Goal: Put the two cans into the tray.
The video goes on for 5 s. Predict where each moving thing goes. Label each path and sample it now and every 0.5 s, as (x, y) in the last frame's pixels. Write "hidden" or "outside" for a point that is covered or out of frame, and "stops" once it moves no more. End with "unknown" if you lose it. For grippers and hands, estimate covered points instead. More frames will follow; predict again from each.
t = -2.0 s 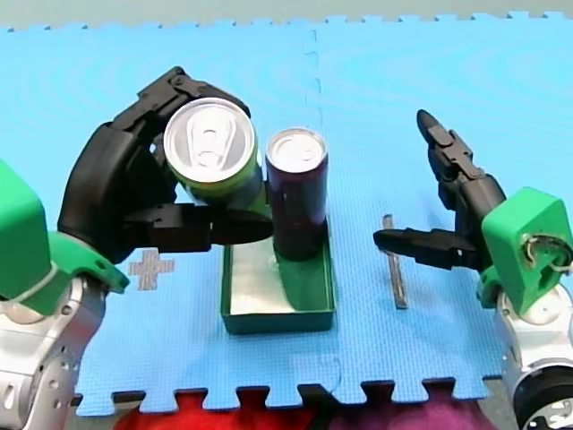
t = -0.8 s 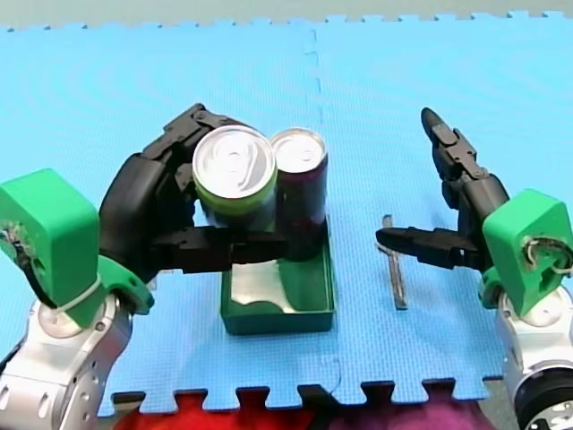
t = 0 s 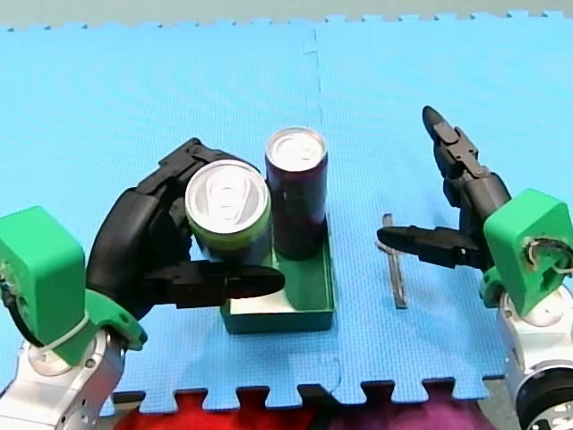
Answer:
green can: (232, 223) (234, 230) (235, 234) (236, 235) (242, 232) (250, 234) (254, 246) (250, 254) (246, 258) (247, 260) (252, 253)
robot's left hand: (268, 230) (269, 235) (266, 238) (266, 237) (273, 236) (283, 239) (284, 253) (285, 262) stops

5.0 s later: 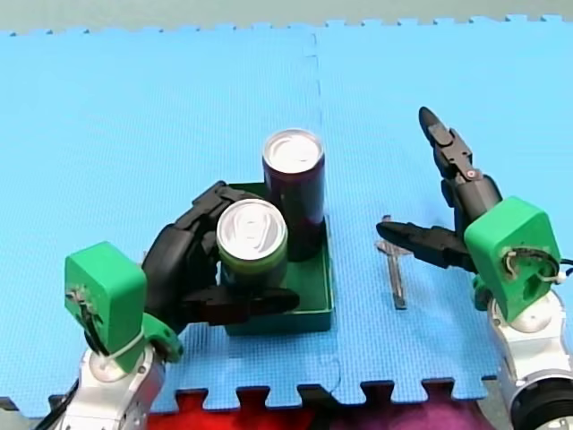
robot's left hand: (285, 263) (278, 266) (276, 257) (249, 263) (248, 265) (165, 252) (146, 246) (109, 233) (57, 205) (58, 206) (62, 202)
robot's right hand: (405, 180) (406, 178) (406, 179) (406, 176) (407, 177) (407, 178) (408, 179) (408, 180) (405, 181) (396, 183) (389, 193)

